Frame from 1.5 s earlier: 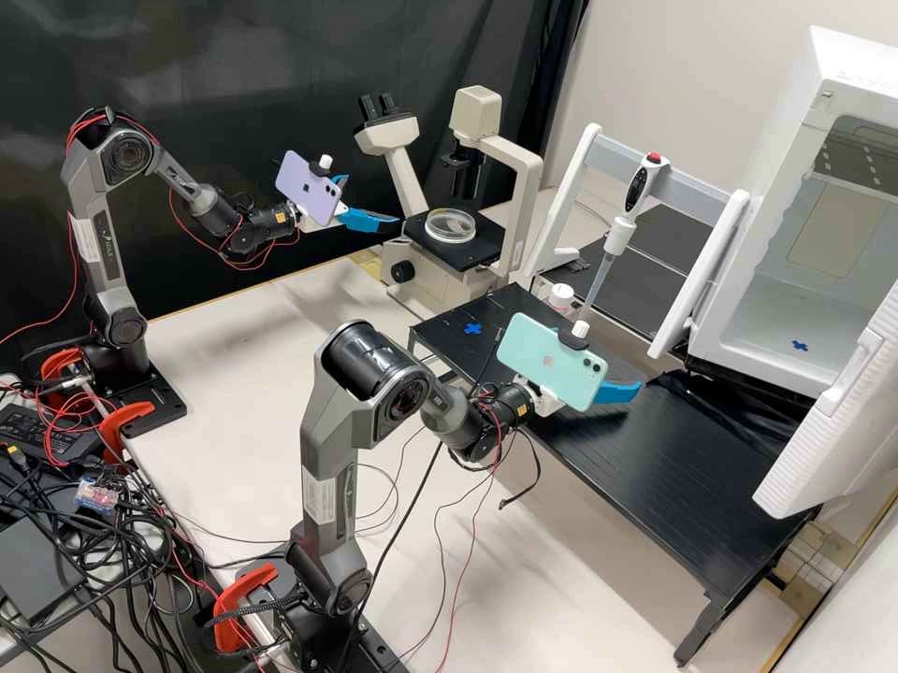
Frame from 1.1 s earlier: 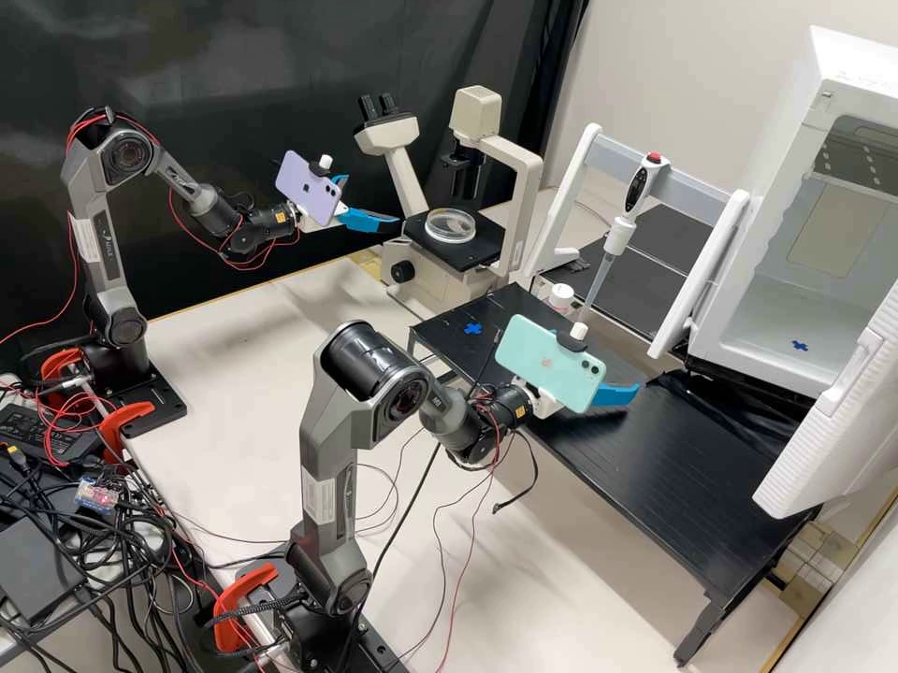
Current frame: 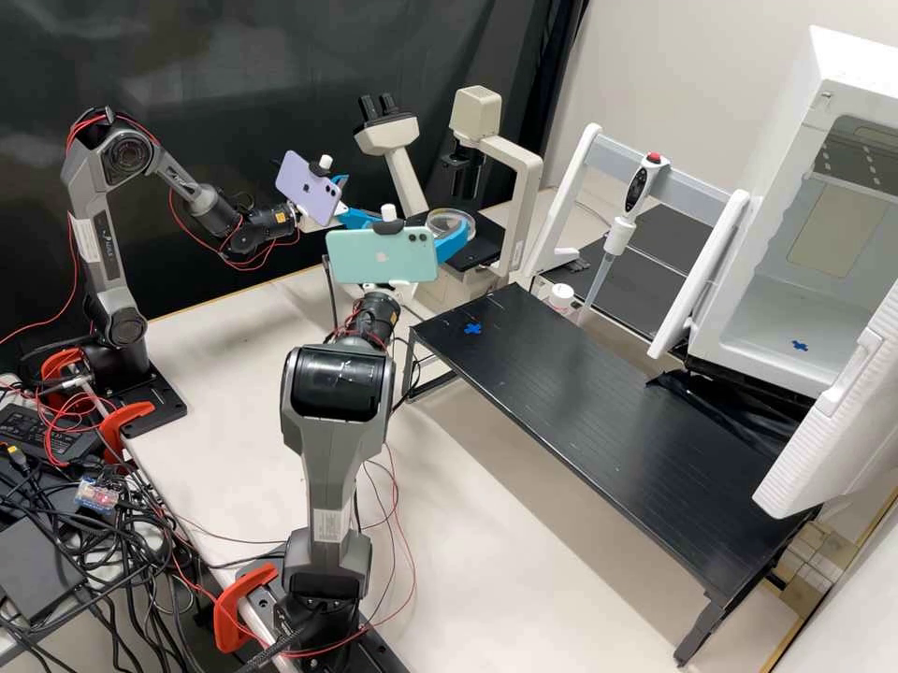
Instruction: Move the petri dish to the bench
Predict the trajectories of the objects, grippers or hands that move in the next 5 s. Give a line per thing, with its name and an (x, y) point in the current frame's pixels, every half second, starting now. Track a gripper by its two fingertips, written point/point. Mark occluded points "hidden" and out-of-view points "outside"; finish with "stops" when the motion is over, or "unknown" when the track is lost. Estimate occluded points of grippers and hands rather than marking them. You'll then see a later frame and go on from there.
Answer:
robot's right gripper: (463, 226)/(384, 222) (451, 191)/(376, 195) (482, 211)/(412, 207) (493, 236)/(427, 220) (482, 235)/(436, 224) (479, 236)/(433, 225) (474, 243)/(429, 233) (470, 250)/(424, 240) (474, 253)/(427, 241) (490, 271)/(441, 254) (521, 303)/(471, 284)

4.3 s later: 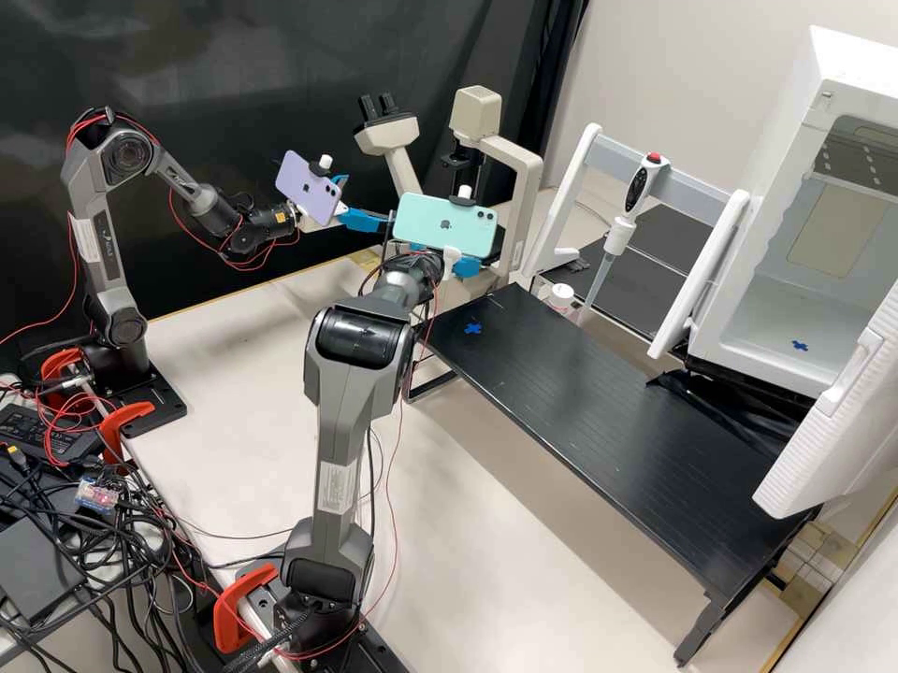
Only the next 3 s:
robot's right gripper: (477, 259)/(428, 245) (514, 283)/(464, 266) (518, 321)/(467, 302) (513, 315)/(460, 298) (505, 327)/(452, 314) (518, 330)/(441, 314) (515, 304)/(432, 288)

